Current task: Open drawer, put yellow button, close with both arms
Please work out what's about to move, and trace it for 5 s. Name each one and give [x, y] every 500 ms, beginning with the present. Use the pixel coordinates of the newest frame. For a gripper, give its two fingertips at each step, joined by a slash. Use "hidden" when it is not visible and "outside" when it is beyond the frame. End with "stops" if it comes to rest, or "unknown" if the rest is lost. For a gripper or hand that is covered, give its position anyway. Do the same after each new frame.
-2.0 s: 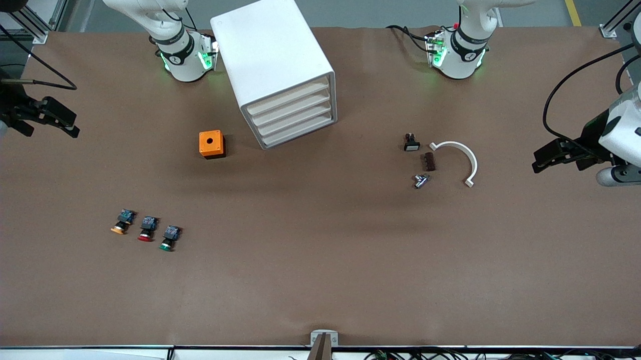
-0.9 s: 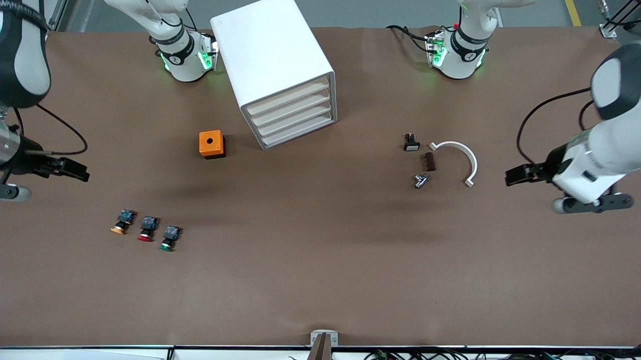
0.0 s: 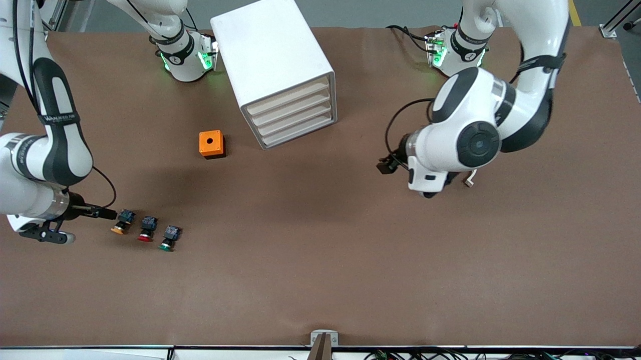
yellow push button: [123, 222] [123, 222] [123, 222] [122, 222] [118, 221] [122, 216] [132, 206] [151, 193] [170, 174] [216, 148] [258, 130]
white cabinet drawer: [278, 72] [278, 72] [278, 72] [278, 72] [278, 72] [278, 72] [278, 72] [280, 76] [291, 99] [294, 108] [294, 108]
robot's left gripper: [382, 161]/[406, 139] [343, 140]/[355, 111] [317, 116]/[322, 91] [310, 108]/[311, 95] [309, 96]/[309, 84] [306, 88]/[306, 83] [305, 86]/[305, 83] [307, 90]/[307, 88] [319, 111]/[319, 108] [324, 120]/[325, 115] [325, 136]/[337, 113]
robot's right gripper: [86, 211]/[113, 216] [102, 213]/[126, 219] [113, 213]/[131, 218] [119, 214]/[129, 217] [114, 213]/[124, 216] [120, 208]/[130, 212] [131, 196]/[141, 202] [152, 182]/[162, 189] [170, 161]/[179, 171] [220, 135]/[228, 147] [266, 118]/[272, 130]

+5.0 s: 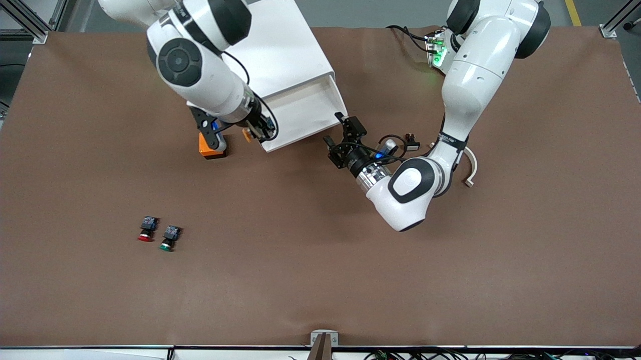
yellow push button: [256, 131] [282, 121] [296, 122] [297, 126] [296, 126] hidden hidden hidden hidden hidden hidden
white cabinet drawer: [294, 108] [294, 108] [294, 108] [294, 108] [294, 108] [294, 107] [292, 105] [290, 99] [280, 77] [279, 73] [278, 72]
robot's left gripper: [325, 135]/[336, 113] [331, 152]/[352, 128] [334, 175]/[356, 154] [329, 181]/[356, 165] [324, 181]/[353, 167] [312, 167]/[342, 156] [300, 149]/[329, 141] [291, 138]/[319, 130] [282, 124]/[309, 114] [275, 112]/[301, 101] [275, 111]/[300, 100]
robot's right gripper: [264, 119]/[271, 131] [294, 106]/[299, 118] [303, 108]/[308, 119] [295, 106]/[303, 131] [257, 127]/[270, 153] [185, 153]/[206, 176] [126, 166]/[152, 181] [71, 171]/[103, 175] [37, 163]/[75, 163] [25, 160]/[66, 160] [26, 160]/[67, 160]

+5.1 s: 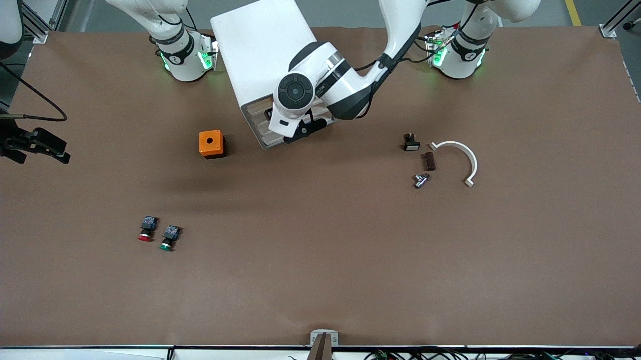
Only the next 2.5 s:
robot's left gripper: [275, 113]/[301, 101] [308, 162]/[335, 147] [389, 151]/[424, 143] [475, 149]/[513, 147] [507, 146]/[545, 145] [530, 150]/[568, 150]

